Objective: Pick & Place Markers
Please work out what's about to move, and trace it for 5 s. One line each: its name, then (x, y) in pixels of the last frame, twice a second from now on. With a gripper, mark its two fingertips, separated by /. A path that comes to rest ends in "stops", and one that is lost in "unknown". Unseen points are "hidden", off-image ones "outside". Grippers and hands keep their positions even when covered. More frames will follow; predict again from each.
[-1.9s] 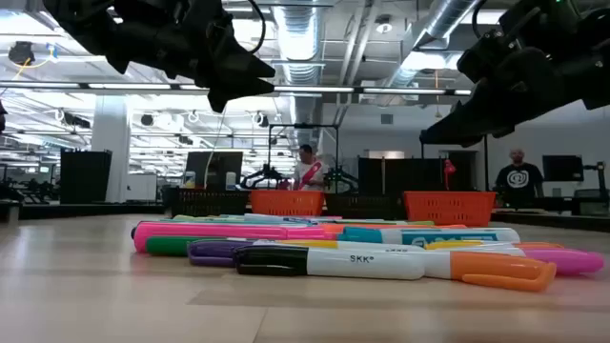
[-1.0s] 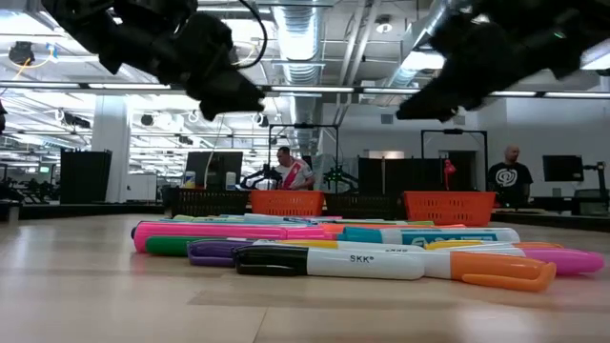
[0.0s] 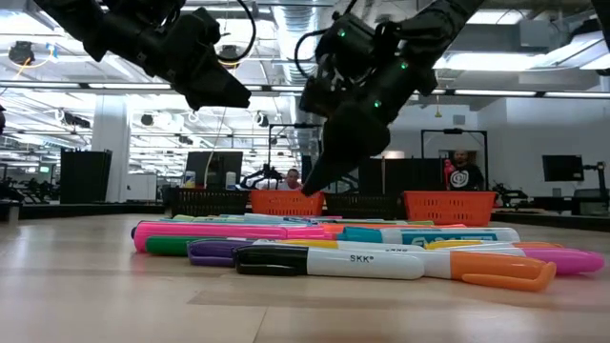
pink highlighter: (296, 222) (296, 222) (296, 222) (296, 222) (296, 222) (296, 222) (301, 203) (346, 158) (407, 163) (437, 175) (438, 177)
robot's right gripper: (304, 198)/(303, 197) (305, 217)/(303, 216) (308, 219)/(306, 218) (317, 225)/(315, 223) (321, 227)/(320, 225) (321, 226)/(320, 225) (325, 210)/(325, 209) (372, 153)/(372, 153) (428, 163)/(430, 162) (456, 174)/(458, 173) (453, 173)/(455, 172)

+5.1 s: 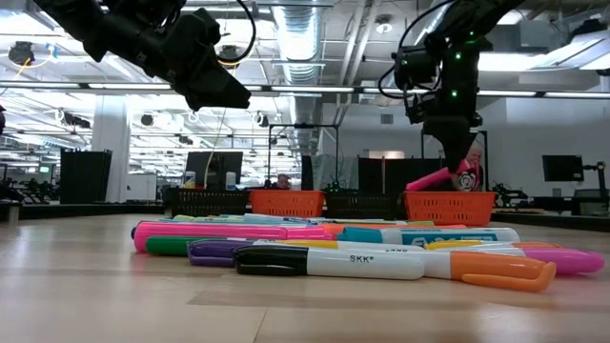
orange highlighter: (393, 232) (393, 232) (393, 232) (393, 232) (393, 232) (393, 232) (394, 232) (402, 232) (414, 220) (427, 204) (439, 188)
robot's left gripper: (248, 106)/(249, 98) (248, 106)/(249, 99) (248, 106)/(249, 99) (248, 106)/(249, 97) (251, 98)/(249, 86) (250, 105)/(243, 89) stops
robot's right gripper: (452, 173)/(454, 171) (446, 173)/(450, 170) (407, 160)/(409, 159) (407, 123)/(400, 129) (388, 57)/(382, 71) (392, 166)/(387, 170) (426, 223)/(417, 222) (437, 246)/(427, 242) (438, 246)/(433, 245) (446, 220)/(440, 219) (471, 188)/(464, 187)

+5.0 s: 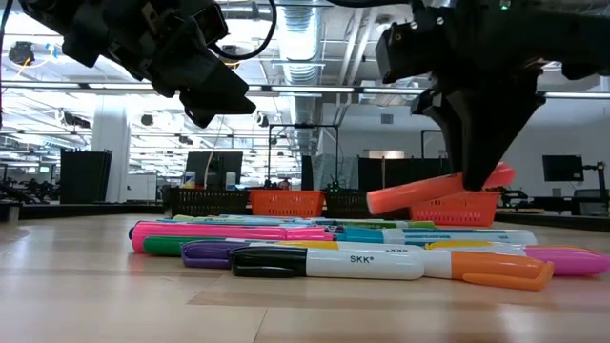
orange highlighter: (439, 188) (438, 168) (437, 149) (457, 181) (456, 190) hidden hidden hidden hidden hidden hidden
robot's left gripper: (254, 109)/(246, 92) (254, 109)/(246, 92) (254, 108)/(246, 92) (254, 108)/(247, 91) (254, 108)/(246, 91) (254, 108)/(246, 92) (230, 138)/(217, 130) (234, 160)/(232, 158) (258, 193)/(256, 194) (255, 214)/(250, 217) (251, 218)/(246, 221)
robot's right gripper: (471, 188)/(464, 187) (453, 157)/(449, 155) (449, 157)/(452, 156) (464, 186)/(467, 184) (463, 190)/(467, 186) (440, 160)/(452, 156) (421, 97)/(428, 100) (422, 98)/(428, 99) (428, 92)/(433, 94) stops

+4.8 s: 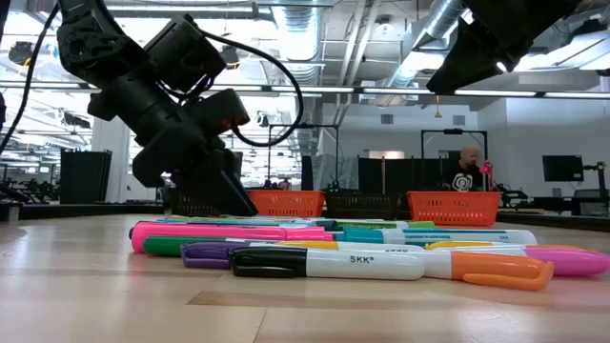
blue highlighter: (288, 222) (285, 222) (283, 223) (283, 223) (285, 218) (294, 169) (306, 54) (300, 26) (296, 13) stops
robot's left gripper: (254, 215)/(249, 218) (249, 221)/(243, 224) (241, 227)/(236, 230) (241, 227)/(238, 229) (242, 225)/(239, 228) (260, 180)/(257, 181) (274, 59)/(270, 52) (279, 40)/(275, 31) stops
robot's right gripper: (429, 91)/(434, 93) (429, 90)/(434, 93) (428, 90)/(433, 92) (427, 88)/(432, 91) (427, 89)/(432, 91) (425, 86)/(430, 89) (405, 48)/(409, 57) (361, 6)/(362, 15) outside/(334, 13) outside outside

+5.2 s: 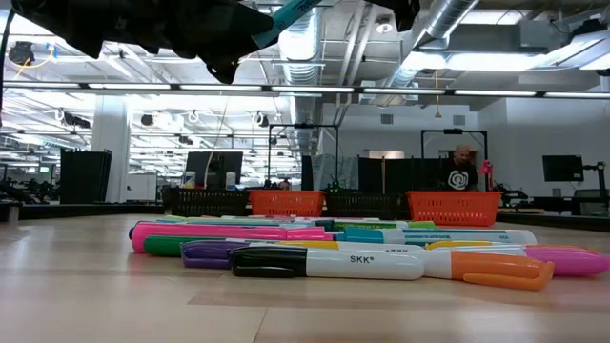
blue highlighter: (295, 10) (296, 13) (307, 33) (343, 84) (402, 124) (460, 164) hidden hidden hidden hidden hidden
robot's left gripper: (277, 35)/(271, 25) (281, 47)/(273, 27) (275, 55)/(268, 38) (243, 28)/(231, 6) (239, 53)/(228, 35) (240, 51)/(229, 33) (240, 51)/(229, 31) (240, 51)/(230, 31) (240, 51)/(230, 31) (242, 101)/(232, 85) (208, 163)/(193, 157)
robot's right gripper: outside outside (325, 3)/(326, 7) (365, 78)/(367, 80) (427, 129)/(430, 130) (459, 147)/(462, 147) (474, 153)/(478, 152) (469, 153)/(478, 150) (449, 146)/(460, 145) (410, 92)/(418, 95) (410, 96)/(415, 98)

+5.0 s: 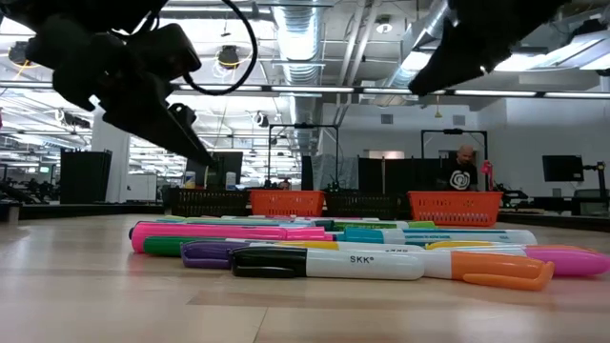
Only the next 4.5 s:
yellow highlighter: (224, 222) (225, 222) (226, 223) (229, 209) (234, 186) (254, 112) (273, 57) (279, 63) (283, 63) (286, 64)
robot's left gripper: (208, 163)/(193, 157) (192, 210)/(175, 213) (186, 238)/(169, 245) (177, 238)/(166, 240) (171, 235)/(163, 236) (222, 109)/(216, 103) (234, 83)/(228, 74) (243, 105)/(238, 98) stops
robot's right gripper: (410, 96)/(415, 98) (403, 112)/(409, 111) (404, 100)/(409, 101) (404, 100)/(409, 101) (402, 97)/(407, 99) (391, 83)/(397, 89) (363, 33)/(363, 47) (321, 55)/(323, 65) (307, 39)/(309, 50) (307, 46)/(308, 51)

